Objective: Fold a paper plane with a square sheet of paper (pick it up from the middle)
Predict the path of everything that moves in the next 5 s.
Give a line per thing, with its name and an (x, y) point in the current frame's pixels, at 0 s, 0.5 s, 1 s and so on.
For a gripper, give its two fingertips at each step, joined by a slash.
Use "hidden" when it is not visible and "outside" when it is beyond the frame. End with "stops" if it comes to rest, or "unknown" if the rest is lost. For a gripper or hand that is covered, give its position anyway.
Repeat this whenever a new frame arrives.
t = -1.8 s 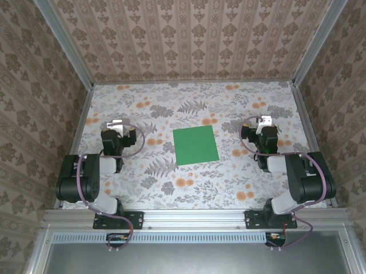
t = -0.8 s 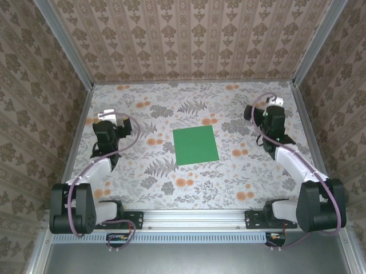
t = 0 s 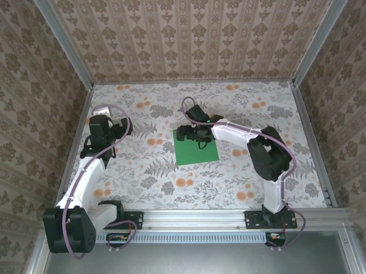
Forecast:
green square paper sheet: (196, 145) (198, 147) (208, 155) (218, 164) (221, 165) (222, 165) (221, 165) (219, 164) (204, 158) (182, 146) (180, 144)
robot's left gripper: (105, 126)/(125, 121) (107, 128)/(127, 122) (108, 129)/(128, 123) (109, 129)/(128, 123) (109, 129)/(128, 123) (109, 129)/(128, 123) (109, 129)/(128, 123) (110, 130)/(129, 124) (139, 135)/(155, 131) (161, 146)/(172, 138) (165, 145)/(171, 136)
robot's right gripper: (181, 136)/(199, 137) (181, 147)/(199, 146) (204, 169)/(223, 165) (211, 163)/(229, 157) (211, 164)/(227, 160) (213, 163)/(226, 160) (212, 162)/(230, 158) (215, 169)/(229, 167) (202, 162)/(206, 163) (182, 147)/(185, 149) (182, 144)/(184, 147)

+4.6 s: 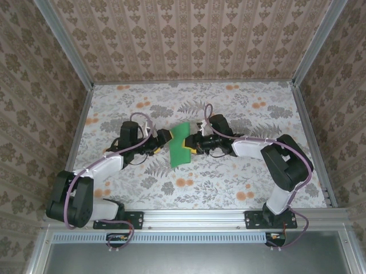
green square paper sheet: (181, 144) (180, 144) (180, 146) (179, 146) (182, 148) (186, 152) (189, 156) (191, 155) stops
robot's left gripper: (163, 145)/(172, 137) (166, 145)/(172, 137) (168, 143)/(173, 136) (169, 142)/(173, 137) (170, 137)/(171, 135) (177, 140)/(177, 140) (185, 145)/(185, 145) (184, 145)/(184, 145) (187, 143)/(187, 143) (185, 145)/(186, 144) (165, 136)/(173, 131)
robot's right gripper: (182, 146)/(185, 148) (182, 144)/(184, 148) (181, 145)/(184, 149) (180, 145)/(183, 149) (181, 148)/(184, 152) (187, 151)/(196, 157) (195, 150)/(207, 156) (191, 155)/(202, 159) (192, 152)/(204, 155) (197, 154)/(205, 156) (198, 154)/(206, 156)

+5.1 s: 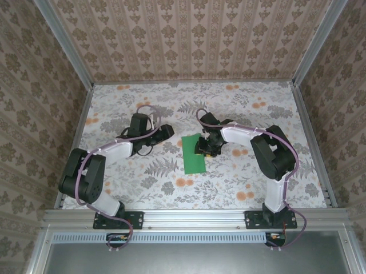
robot's left gripper: (163, 137)/(173, 132) (162, 142)/(176, 137) (174, 145)/(186, 142) (180, 144)/(188, 142) (185, 147)/(190, 145) (187, 149)/(191, 148) (186, 150)/(186, 150) stops
robot's right gripper: (198, 154)/(206, 156) (198, 154)/(206, 156) (198, 155)/(206, 157) (198, 155)/(206, 157) (198, 155)/(206, 157) (198, 155)/(206, 157) (197, 154)/(206, 156) (201, 147)/(203, 147) (191, 149)/(191, 149) (192, 151)/(193, 151) (203, 152)/(203, 152)

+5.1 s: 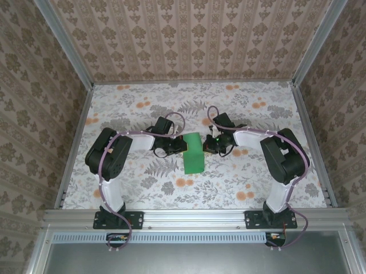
robot's right gripper: (203, 151)/(203, 151) (195, 147)/(195, 147) (206, 141)/(206, 141) (197, 142)/(197, 142) (203, 135)/(203, 135) (198, 136)/(198, 136) (204, 132)/(204, 132) (196, 154)/(196, 154) (197, 158)/(198, 158) (203, 163)/(203, 163) (200, 157)/(200, 157)

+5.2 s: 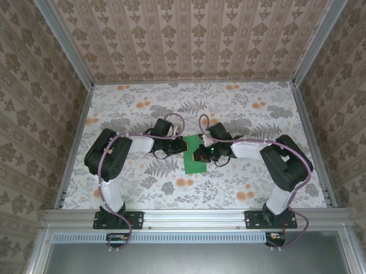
robot's left gripper: (186, 151)/(186, 151) (186, 151)/(186, 151) (186, 151)/(186, 151) (186, 150)/(186, 150) (191, 146)/(191, 146) (201, 147)/(201, 147) stops
robot's right gripper: (193, 159)/(193, 159) (200, 168)/(200, 168) (207, 161)/(207, 162) (202, 156)/(202, 156) (202, 156)/(202, 156) (202, 156)/(202, 156) (202, 156)/(202, 156) (204, 163)/(204, 163) (210, 172)/(210, 172) (202, 160)/(202, 160) (202, 161)/(202, 161)

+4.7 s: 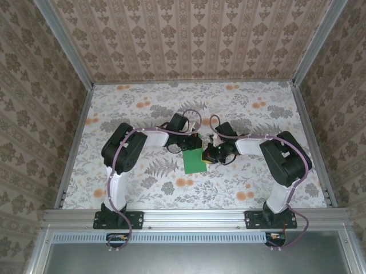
robot's left gripper: (202, 147)/(202, 147) (201, 146)/(201, 146) (200, 140)/(200, 140) (195, 130)/(195, 130) (166, 132)/(173, 130) (166, 153)/(177, 147) (173, 165)/(183, 158) (174, 168)/(184, 161) (175, 171)/(185, 165) stops
robot's right gripper: (202, 161)/(202, 161) (202, 161)/(202, 161) (202, 162)/(202, 162) (202, 163)/(202, 163) (195, 159)/(196, 160) (192, 145)/(194, 146) stops

